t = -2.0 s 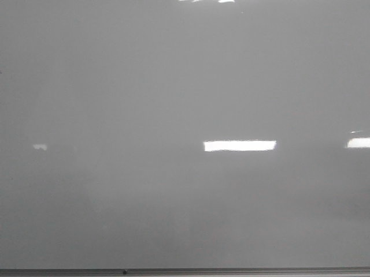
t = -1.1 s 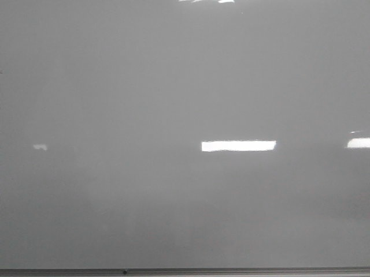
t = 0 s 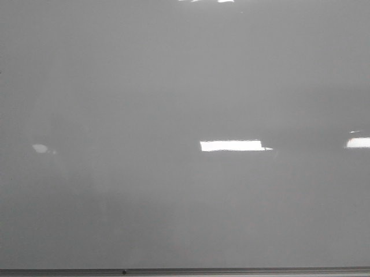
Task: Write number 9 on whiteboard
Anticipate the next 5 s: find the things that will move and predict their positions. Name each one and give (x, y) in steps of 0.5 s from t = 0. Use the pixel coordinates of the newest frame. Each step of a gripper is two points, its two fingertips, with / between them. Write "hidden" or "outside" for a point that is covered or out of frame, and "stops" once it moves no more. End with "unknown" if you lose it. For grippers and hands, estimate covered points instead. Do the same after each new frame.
black whiteboard marker with taped red magnet: hidden hidden hidden hidden hidden hidden (71, 76) (132, 69) (155, 84) (160, 86) (187, 81)
left gripper: outside outside outside outside outside outside (58, 117)/(61, 106) (109, 123)/(115, 109) (123, 146)/(133, 128) (126, 150)/(137, 132) (121, 119)/(132, 99)
right gripper: outside outside outside outside outside outside outside outside (196, 59)/(168, 37) (197, 71)/(173, 50) (223, 72)/(202, 51)

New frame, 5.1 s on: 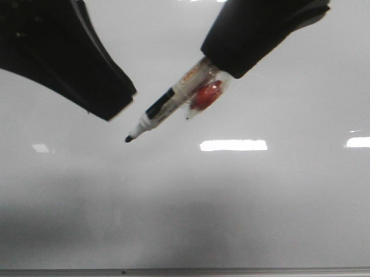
black whiteboard marker with taped red magnet: (194, 80) (193, 81) (192, 81) (191, 81) (200, 50) (205, 137) (162, 83) (126, 64) (113, 59) (106, 55) (85, 46)
left gripper: (120, 110)/(131, 90) outside outside outside outside outside outside (94, 100)/(98, 62) (102, 101)/(98, 68) (96, 95)/(93, 66) (74, 83)/(72, 64)
right gripper: (230, 71)/(209, 50) (221, 73)/(205, 55) (213, 75)/(201, 60) (205, 77)/(197, 65) (215, 45)/(207, 33) (221, 134)/(212, 121) (185, 82)/(171, 64) (162, 63)/(139, 37) (151, 55)/(122, 25) (147, 42)/(111, 12) outside

